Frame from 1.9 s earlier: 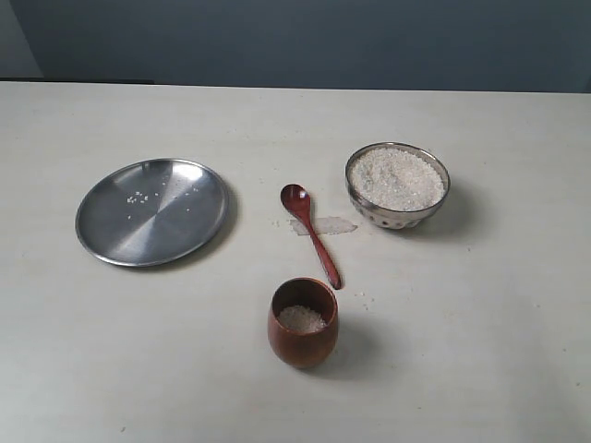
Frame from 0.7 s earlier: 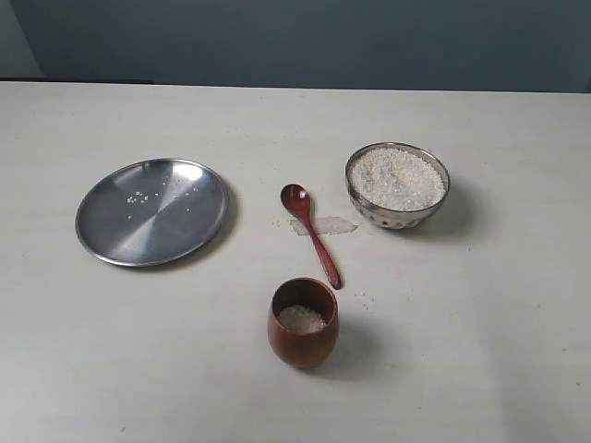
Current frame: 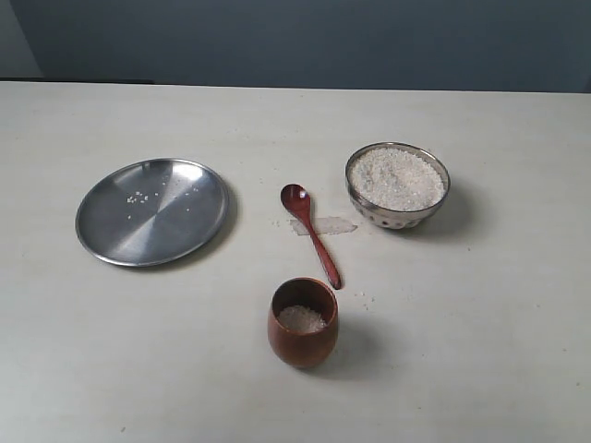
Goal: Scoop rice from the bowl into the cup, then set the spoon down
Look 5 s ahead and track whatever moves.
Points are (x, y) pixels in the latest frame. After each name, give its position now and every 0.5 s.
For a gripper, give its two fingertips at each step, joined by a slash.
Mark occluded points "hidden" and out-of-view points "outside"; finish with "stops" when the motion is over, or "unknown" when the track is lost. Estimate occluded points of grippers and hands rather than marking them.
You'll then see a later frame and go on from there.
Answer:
red wooden spoon: (310, 234) (310, 234) (310, 234) (310, 234) (310, 234) (310, 234) (310, 234) (310, 233) (310, 232) (307, 229) (309, 199)
brown wooden cup: (303, 322) (303, 322) (303, 322) (303, 322) (303, 322) (303, 322) (303, 322) (301, 318) (281, 318) (259, 324) (251, 327)
robot's right gripper: outside (491, 203)/(491, 203) (374, 238)/(374, 238) (344, 230)/(344, 230) (336, 252)/(354, 245) (304, 247)/(322, 238) (312, 251)/(330, 242) (314, 267)/(332, 258) (320, 268)/(332, 262) (317, 267)/(329, 261) (310, 246)/(322, 240)

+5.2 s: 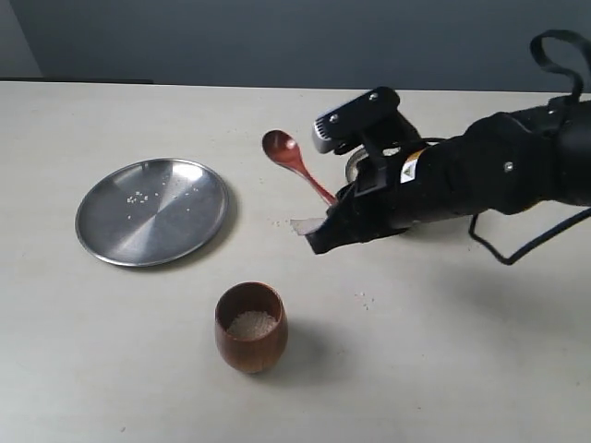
red wooden spoon: (312, 180) (418, 155) hidden hidden (448, 190) (438, 196) (433, 200) (428, 201) (426, 202) (422, 201) (414, 204)
robot's right gripper: (332, 218)/(344, 210) (478, 196)/(490, 183) (494, 181)/(500, 164) (494, 191)/(497, 175) (473, 209)/(478, 194) (454, 219)/(462, 205) (450, 224)/(459, 211) (435, 224)/(447, 212) (436, 230)/(450, 221) (431, 228)/(445, 222) (423, 229)/(438, 224)

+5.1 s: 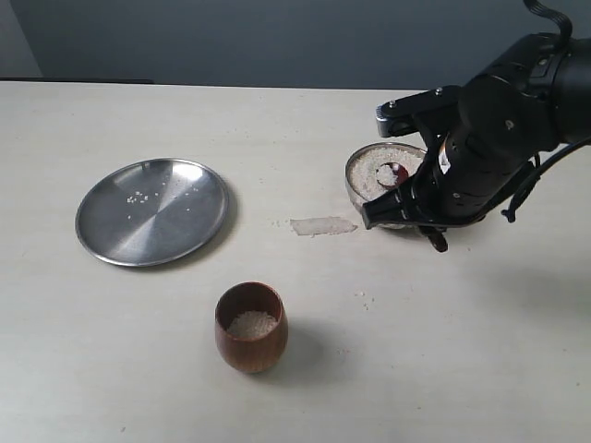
red wooden spoon: (412, 205) (404, 208) (400, 201) (378, 227) (356, 257) (344, 275) (332, 293) (329, 270) (320, 281) (324, 281) (331, 278)
robot's right gripper: (417, 230)/(433, 226) (406, 233)/(421, 231) (417, 224)/(433, 220) (387, 263)/(400, 255) (391, 285)/(402, 273) (385, 320)/(391, 303) (381, 322)/(386, 303) (375, 293)/(379, 274) (361, 304)/(364, 283) (368, 300)/(369, 280) (379, 293)/(379, 272)

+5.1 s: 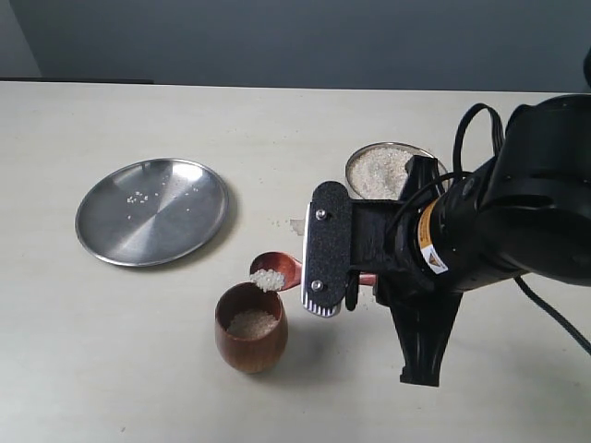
red wooden spoon: (332, 277) (334, 275) (334, 272) (331, 273) (329, 278) (335, 273) (335, 273) (331, 266) (313, 219) (295, 172) (220, 130)
robot's right gripper: (379, 293)/(379, 272) (381, 289)/(381, 269) (386, 289)/(385, 269) (374, 283)/(375, 263) (376, 292)/(374, 270) (383, 279)/(380, 258) (386, 277)/(383, 256) (385, 283)/(382, 262) (386, 282)/(381, 260) (351, 228)/(358, 209) (233, 138)/(249, 131)

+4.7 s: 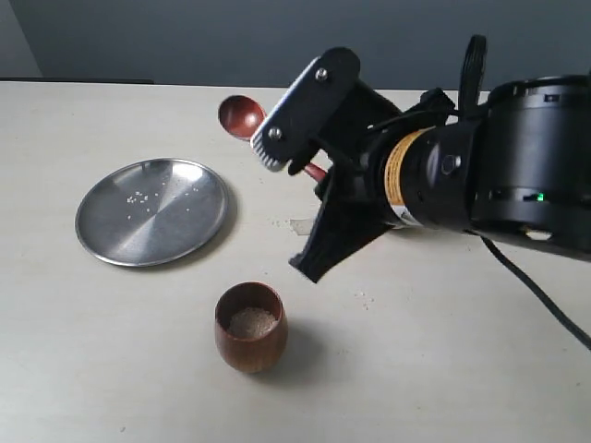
red wooden spoon: (288, 153) (175, 115) (154, 161) (149, 204) (160, 206) stops
robot's right gripper: (327, 198)/(339, 182) (190, 156)/(205, 152) (127, 209)/(142, 205) (153, 229)/(167, 224) (173, 230)/(188, 223) (152, 187)/(187, 172) (224, 124)/(225, 123) (261, 75)/(261, 75) (363, 122)/(364, 121) (484, 182)/(485, 182) (519, 226)/(520, 226)

